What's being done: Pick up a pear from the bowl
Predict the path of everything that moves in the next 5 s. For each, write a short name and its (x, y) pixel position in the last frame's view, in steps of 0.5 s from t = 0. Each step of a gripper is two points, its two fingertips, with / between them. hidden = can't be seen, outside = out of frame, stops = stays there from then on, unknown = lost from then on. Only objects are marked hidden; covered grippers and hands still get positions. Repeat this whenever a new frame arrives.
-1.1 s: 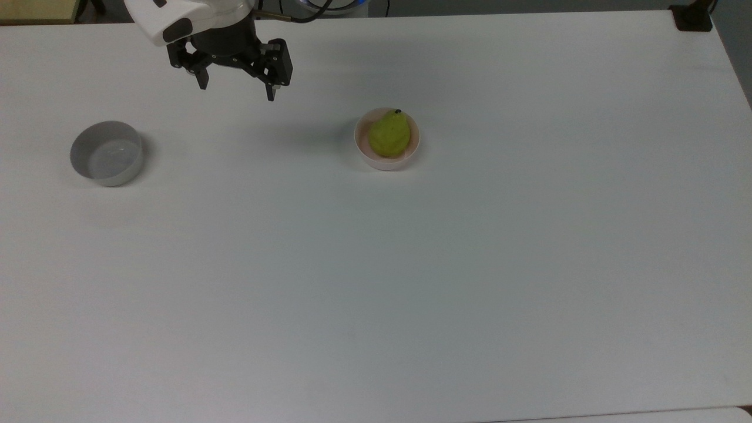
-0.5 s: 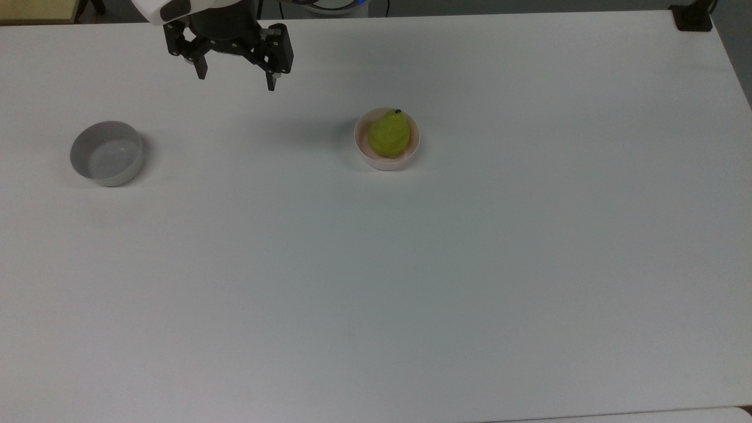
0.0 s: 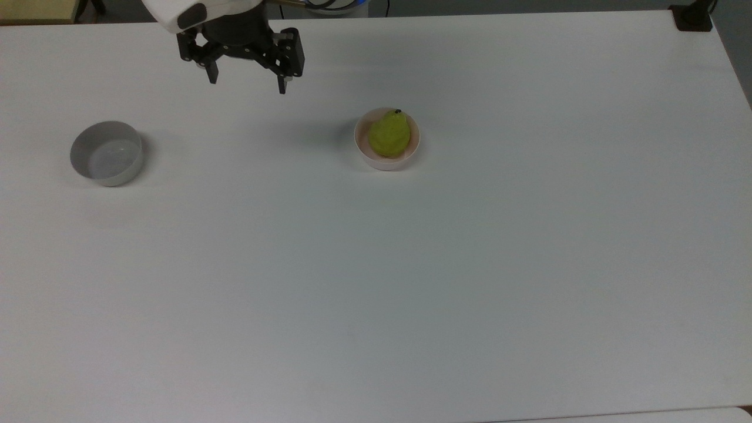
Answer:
green pear: (390, 134) (390, 134) (390, 134) (390, 134) (390, 134) (389, 132) (385, 125) (351, 106) (240, 120) (243, 158) (247, 167)
gripper: (218, 79)/(279, 88) (298, 90)/(359, 88) (357, 110)/(410, 98) (378, 132)/(421, 115) (372, 138)/(411, 120) (372, 140)/(403, 125) (373, 132)/(405, 117) (337, 108)/(374, 95) (206, 114)/(249, 108) (224, 165)/(262, 158) (213, 166)/(265, 161)

